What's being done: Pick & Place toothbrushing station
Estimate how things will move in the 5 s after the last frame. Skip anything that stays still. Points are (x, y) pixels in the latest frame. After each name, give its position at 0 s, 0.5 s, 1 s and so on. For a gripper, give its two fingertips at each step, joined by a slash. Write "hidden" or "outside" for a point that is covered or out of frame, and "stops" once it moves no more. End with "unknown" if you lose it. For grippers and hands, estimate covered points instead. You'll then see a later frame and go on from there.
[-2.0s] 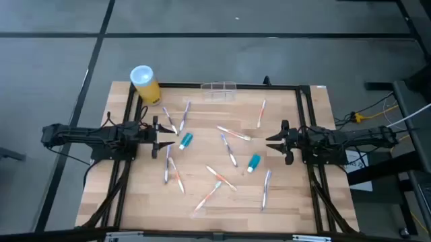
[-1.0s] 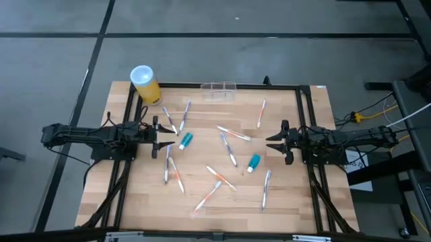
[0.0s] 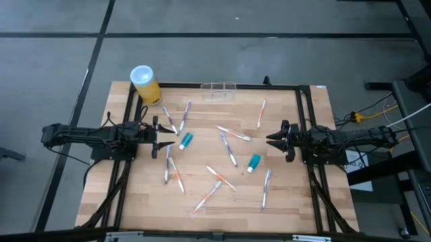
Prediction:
blue and white toothbrush: (266, 190) (266, 190) (266, 190) (266, 190) (266, 190) (266, 190) (266, 190) (265, 188) (264, 184) (242, 140) (233, 96)
teal toothpaste tube: (254, 163) (254, 163) (254, 163) (254, 163) (254, 163) (254, 163) (254, 163) (254, 163) (253, 163) (244, 159) (242, 159)
robot's left gripper: (176, 133)/(175, 142) (175, 132)/(176, 141) (170, 118)/(167, 121) (157, 118)/(148, 120) (171, 104)/(172, 106) (174, 106)/(178, 108) (174, 108)/(179, 111) (176, 110)/(179, 113) (174, 108)/(177, 111) (173, 105)/(176, 108) (170, 100)/(173, 106)
robot's right gripper: (266, 141)/(266, 137) (276, 128)/(273, 127) (302, 124)/(296, 120) (300, 130)/(293, 125) (285, 158)/(288, 155) (272, 180)/(276, 179) (265, 174)/(271, 174) (265, 166)/(271, 166) (259, 163)/(259, 163) (236, 120)/(236, 120) (231, 72)/(231, 72)

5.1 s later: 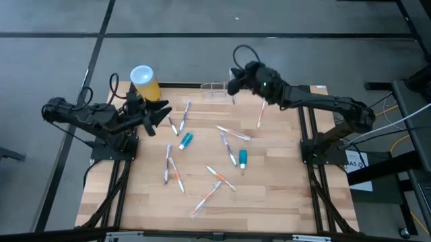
blue and white toothbrush: (232, 87) (232, 76) (231, 76) (230, 85) (228, 95) stops
clear plastic toothbrush holder: (219, 91) (219, 91) (219, 91) (220, 94) (219, 101) stops
robot's left gripper: (169, 102)/(172, 108) (172, 113)/(176, 120) (179, 119)/(183, 125) (180, 120)/(183, 125) (179, 119)/(184, 126) (178, 118)/(183, 125) (179, 124)/(184, 129) (181, 126)/(186, 131) (178, 125)/(182, 132) stops
robot's right gripper: (232, 68)/(232, 68) (234, 54)/(234, 54) (233, 55)/(233, 55) (228, 68)/(228, 68) (226, 82)/(227, 81) (231, 89)/(233, 88) (242, 153)/(243, 151) (242, 164)/(245, 163) (240, 169)/(248, 167) (240, 165)/(248, 164) (244, 162)/(248, 162)

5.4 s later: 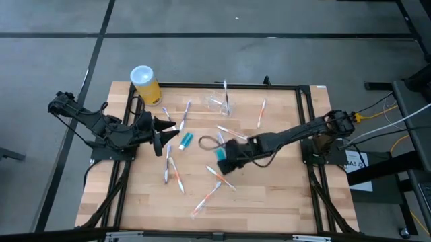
teal toothpaste tube: (222, 157) (213, 146) (204, 135) (195, 124) (193, 123) (192, 122) (189, 108) (196, 91) (209, 89) (214, 101) (223, 102)
robot's left gripper: (176, 123)/(180, 131) (176, 126)/(179, 133) (183, 131)/(186, 134) (188, 134)/(192, 137) (195, 129)/(200, 131) (198, 126)/(199, 127) (192, 106)/(193, 106) (189, 87)/(189, 86) (214, 87)/(212, 86) (218, 100)/(217, 98) (228, 97)/(227, 95)
robot's right gripper: (222, 168)/(225, 167) (199, 158)/(201, 158) (199, 156)/(201, 155) (194, 136)/(196, 136) (193, 140)/(195, 139) (193, 139)/(195, 138) (192, 150)/(196, 147) (223, 149)/(228, 145) (235, 150)/(242, 147) (246, 157)/(252, 157) (247, 160)/(253, 160)

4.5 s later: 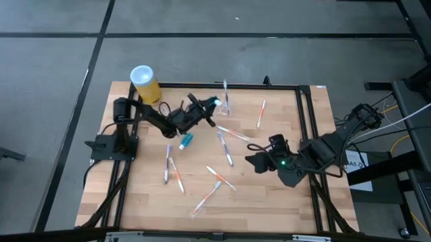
teal toothpaste tube: (214, 101) (223, 102) (219, 97) (219, 97) hidden (194, 99) stops
robot's left gripper: (218, 100)/(217, 98) (228, 97)/(227, 95) (225, 93)/(224, 91) (224, 93)/(222, 90) (222, 99)/(219, 95) (222, 100)/(219, 96) (198, 90)/(197, 88) (184, 83)/(188, 83) (186, 91)/(193, 90) (191, 90)/(198, 89) (192, 92)/(198, 92)
robot's right gripper: (246, 157)/(252, 157) (247, 160)/(253, 160) (249, 160)/(255, 161) (248, 160)/(254, 161) (249, 163)/(255, 164) (250, 163)/(255, 165) (251, 161)/(256, 161) (252, 159)/(257, 159) (252, 160)/(256, 158) (254, 162)/(258, 160) (255, 162)/(259, 161)

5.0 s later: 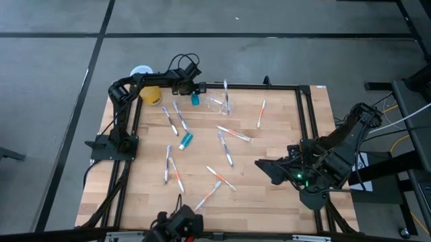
teal toothpaste tube: (195, 97) (194, 97) (195, 99) (195, 102) (195, 103) (196, 106) (196, 106) (196, 106) (198, 106) stops
robot's left gripper: (192, 92)/(198, 92) (188, 88)/(193, 88) (195, 90)/(198, 89) (190, 93)/(197, 93) (188, 97)/(195, 96) (191, 97)/(191, 97) (185, 96)/(188, 96) (183, 98)/(189, 95) (191, 104)/(196, 100) (195, 107)/(200, 102) (195, 103)/(200, 100)

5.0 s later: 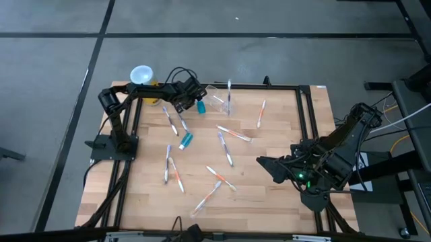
teal toothpaste tube: (200, 106) (202, 106) (201, 109) (200, 112) (199, 114) (203, 101) (213, 84) (215, 89) hidden hidden hidden
robot's left gripper: (195, 103)/(200, 100) (198, 103)/(203, 99) (197, 107)/(203, 105) (197, 113)/(202, 112) (197, 112)/(200, 111) (201, 92)/(204, 90) (214, 79)/(217, 79) (216, 82)/(219, 83) (218, 85)/(221, 86) (218, 92)/(225, 94) (218, 87)/(225, 91)

